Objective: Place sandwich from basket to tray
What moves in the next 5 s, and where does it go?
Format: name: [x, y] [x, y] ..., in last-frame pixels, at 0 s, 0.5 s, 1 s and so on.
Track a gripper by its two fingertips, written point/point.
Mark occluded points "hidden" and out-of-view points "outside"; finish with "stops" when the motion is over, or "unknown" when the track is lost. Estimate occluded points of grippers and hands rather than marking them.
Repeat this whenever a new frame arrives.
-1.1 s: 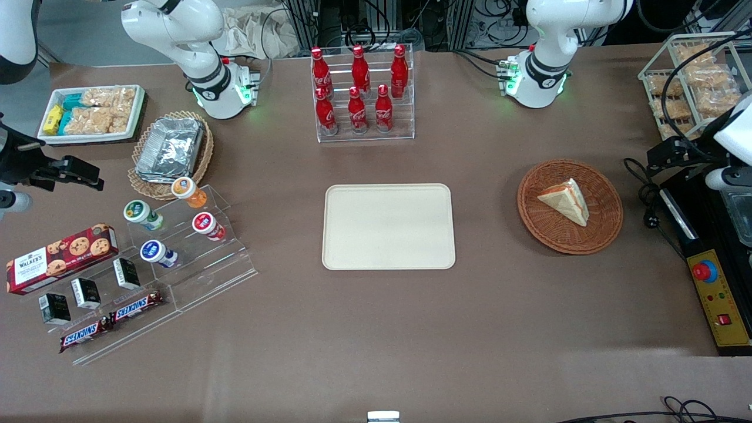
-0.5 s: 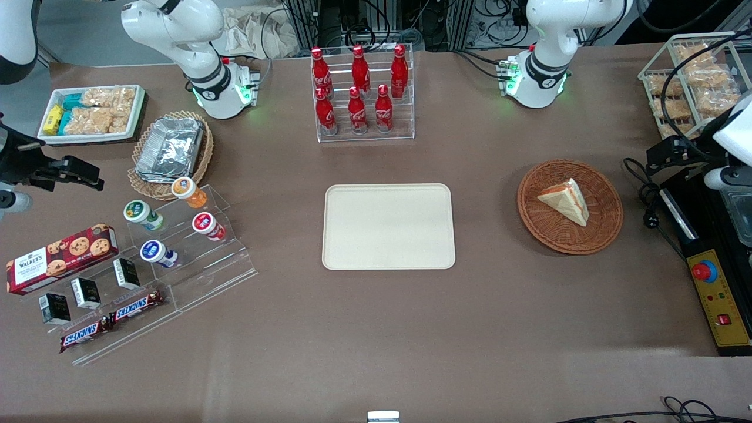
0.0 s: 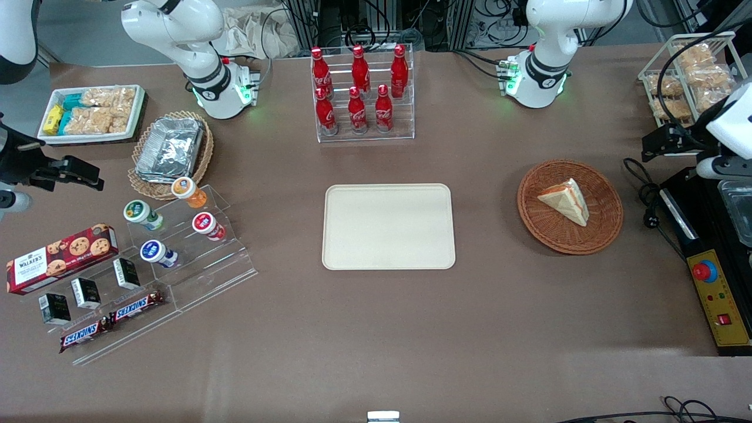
triangular sandwich: [566, 201] [566, 201] [566, 201] [566, 201] [566, 201] [566, 201] [566, 199] [566, 198] [578, 194] [576, 189] [546, 187]
gripper: [643, 158]/[693, 160] [614, 155]/[657, 152] [596, 160]/[632, 150] [582, 179]/[607, 159] [572, 197]/[587, 173] [564, 206]/[574, 180] [558, 207]/[568, 183] [559, 202]/[563, 192] [568, 196]/[573, 189] [592, 187]/[599, 179] [559, 182]/[568, 176]

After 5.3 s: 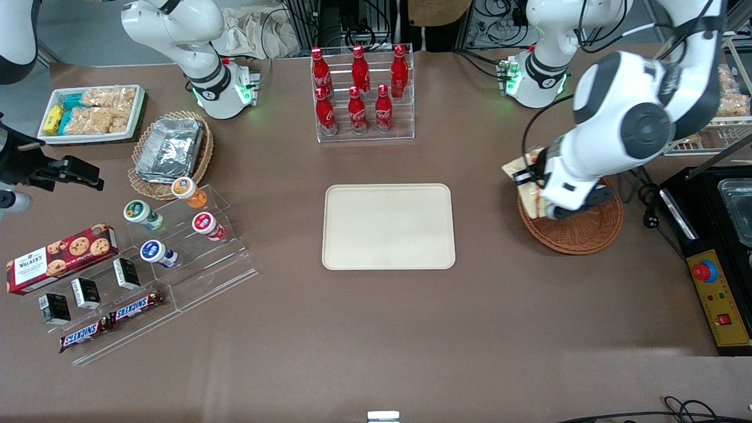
triangular sandwich: [530, 186] hidden hidden hidden hidden hidden hidden [439, 226] stops
gripper: [522, 179]/[533, 175] [475, 191]/[487, 189] [449, 201]/[460, 199] [442, 212]/[452, 211] [440, 217]/[450, 216] [433, 218]/[448, 217] [428, 219]/[459, 216] [451, 219]/[486, 213] [497, 219]/[535, 214] [566, 214]/[609, 212] [616, 197]/[662, 199]

